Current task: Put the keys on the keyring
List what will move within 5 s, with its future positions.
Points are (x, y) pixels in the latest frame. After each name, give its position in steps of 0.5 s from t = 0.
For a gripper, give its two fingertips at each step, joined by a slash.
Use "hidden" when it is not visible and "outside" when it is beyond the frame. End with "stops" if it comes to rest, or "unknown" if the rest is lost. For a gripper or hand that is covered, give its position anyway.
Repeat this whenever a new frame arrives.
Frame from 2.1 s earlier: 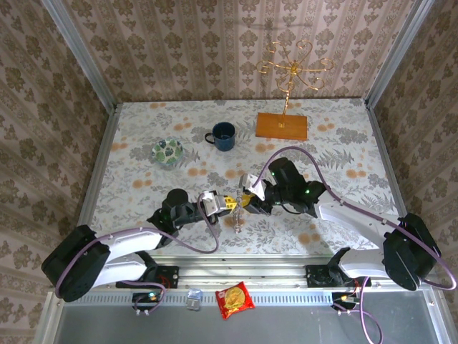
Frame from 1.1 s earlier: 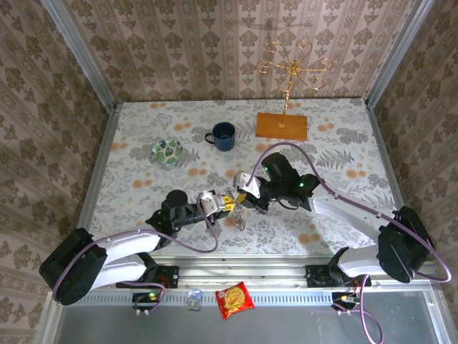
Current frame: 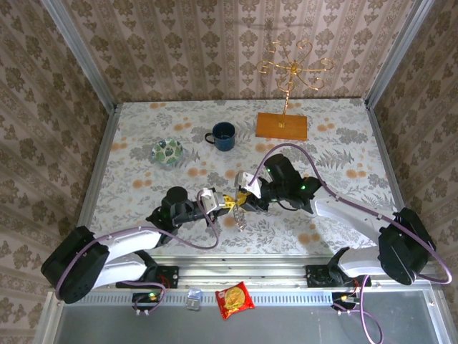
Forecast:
large metal keyring disc: (239, 211) (238, 210) (237, 210) (236, 210) (238, 211) (239, 211) (243, 208) (241, 205) (223, 201) (225, 199) (239, 199)
robot's left gripper: (236, 202)/(236, 202) (236, 202)/(236, 203) (236, 204)/(236, 204) (237, 202)/(237, 202) (238, 203)/(238, 204) (237, 202)/(237, 202) (235, 194)/(237, 203) (211, 177)/(221, 189) (173, 169)/(191, 175) (173, 172)/(191, 177) (176, 172)/(194, 178)
robot's right gripper: (236, 203)/(237, 198) (236, 202)/(236, 202) (236, 204)/(236, 204) (241, 211)/(242, 202) (238, 208)/(239, 199) (242, 207)/(242, 206) (244, 202)/(245, 201) (242, 196)/(243, 195) (217, 191)/(217, 191) (250, 188)/(250, 188) (268, 196)/(269, 193)

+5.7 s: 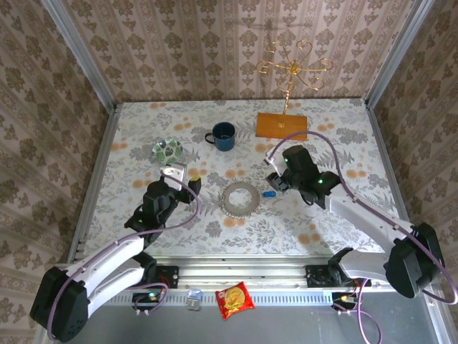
large metal keyring disc: (240, 199) (240, 199) (240, 199) (240, 199) (240, 199) (242, 199) (243, 200) (239, 199) (235, 199) (235, 209) (236, 208)
key with blue tag: (268, 194) (268, 194) hidden hidden hidden hidden hidden hidden (235, 188) stops
robot's left gripper: (180, 170)/(197, 175) (191, 174)/(206, 178) (208, 185)/(222, 189) (208, 181)/(221, 184) (208, 180)/(221, 184) (206, 175)/(220, 180) (200, 169)/(213, 176) (211, 173)/(217, 181) (228, 187)/(230, 194) (233, 194)/(234, 199) (233, 200)/(233, 201)
robot's right gripper: (269, 175)/(279, 166) (271, 189)/(279, 190) (254, 210)/(260, 210) (252, 213)/(256, 213) (251, 213)/(251, 213) (249, 201)/(249, 201) (247, 184)/(247, 183) (239, 186)/(239, 186) (235, 193)/(235, 193) (234, 198)/(234, 198) (237, 202)/(238, 192)

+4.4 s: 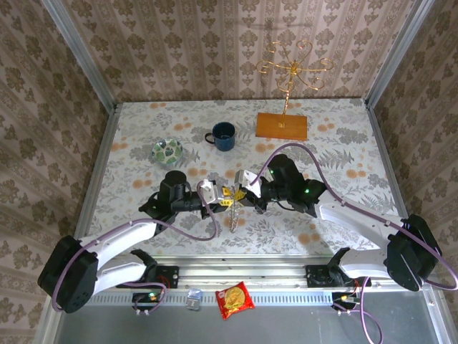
key with blue tag: (233, 190) (233, 190) (233, 191) (244, 192) hidden hidden (238, 200) hidden hidden (235, 199) (235, 199)
robot's left gripper: (233, 194)/(234, 200) (234, 200)/(234, 200) (233, 198)/(233, 198) (233, 198)/(233, 198) (233, 201)/(233, 202) (236, 205)/(236, 206) stops
robot's right gripper: (234, 198)/(234, 198) (234, 202)/(235, 193) (244, 203)/(246, 192) (239, 221)/(239, 211) (247, 209)/(249, 200) (240, 209)/(241, 201) (238, 208)/(238, 206) (237, 207)/(237, 206) (235, 208)/(235, 208) (240, 209)/(240, 204) (238, 208)/(239, 204)

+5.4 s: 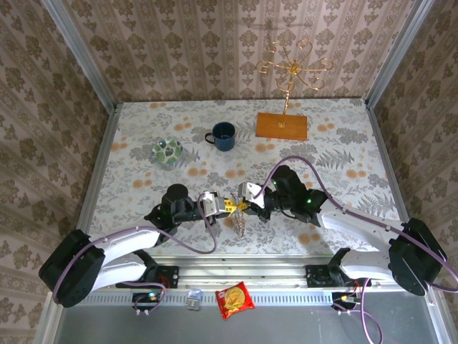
large metal keyring disc: (238, 215) (238, 216) (236, 213) (234, 209) (216, 194) (185, 183) (153, 180) (146, 182) (145, 184) (146, 184) (164, 187)
key with blue tag: (235, 200) hidden hidden (245, 193) hidden hidden hidden hidden hidden hidden hidden
key with green tag: hidden hidden hidden hidden hidden hidden (177, 196) (173, 197) (171, 198) (170, 198) (194, 208)
robot's left gripper: (237, 206)/(237, 206) (236, 206)/(237, 206) (236, 205)/(237, 207) (234, 201)/(234, 201) (215, 188)/(215, 188) (176, 167)/(176, 167) (130, 171)/(130, 170) (128, 175)/(128, 174) (129, 175)/(129, 175) (130, 175)/(130, 175) (140, 174)/(140, 174)
robot's right gripper: (237, 207)/(237, 207) (237, 209)/(237, 206) (237, 208)/(237, 208) (244, 203)/(247, 192) (252, 179)/(262, 172) (209, 180)/(218, 175) (178, 203)/(188, 195) (173, 195)/(179, 190) (173, 190)/(177, 187) (176, 190)/(177, 190) (191, 195)/(191, 195)

